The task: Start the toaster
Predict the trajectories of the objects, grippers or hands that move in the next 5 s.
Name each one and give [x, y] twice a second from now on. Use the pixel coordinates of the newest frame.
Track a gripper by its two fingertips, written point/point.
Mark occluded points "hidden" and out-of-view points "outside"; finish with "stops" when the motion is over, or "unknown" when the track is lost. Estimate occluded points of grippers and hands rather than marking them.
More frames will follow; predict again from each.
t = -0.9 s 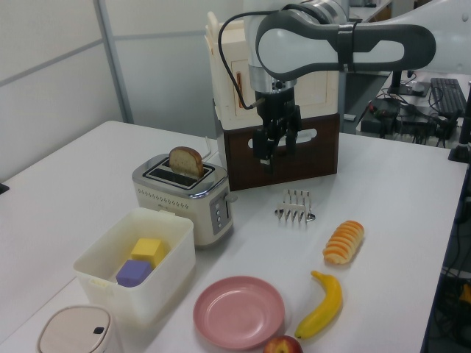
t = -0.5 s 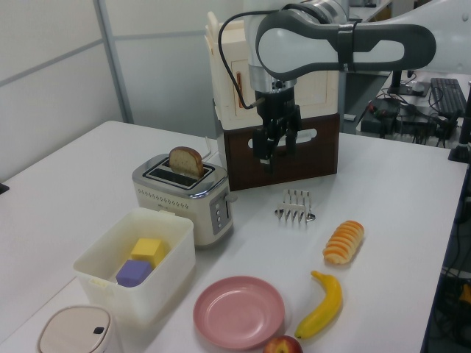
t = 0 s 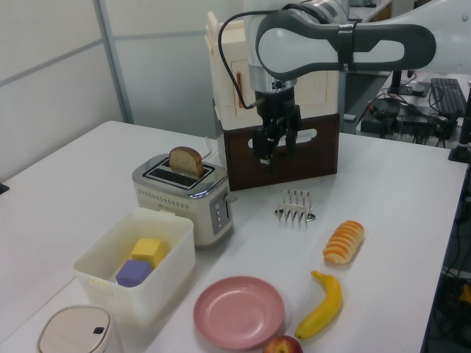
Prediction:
slice of bread: [187, 165] [187, 165] [187, 165] [187, 165] [187, 165] [187, 165] [187, 165] [187, 167] [188, 173] [189, 178] [188, 173]
toaster lever: [231, 198] [231, 198] [231, 198] [231, 198] [231, 198] [231, 198] [231, 198] [231, 200] [232, 206] [232, 212] [232, 206]
gripper: [291, 154]/[270, 172] [290, 155]/[270, 173] [290, 155]/[270, 174] [290, 155]/[270, 174] [285, 164]/[277, 173] [269, 168]/[268, 168] [252, 176]/[252, 176] [240, 189]/[239, 189] [235, 201]/[235, 202] [235, 213]/[235, 213] [239, 200]/[238, 200]

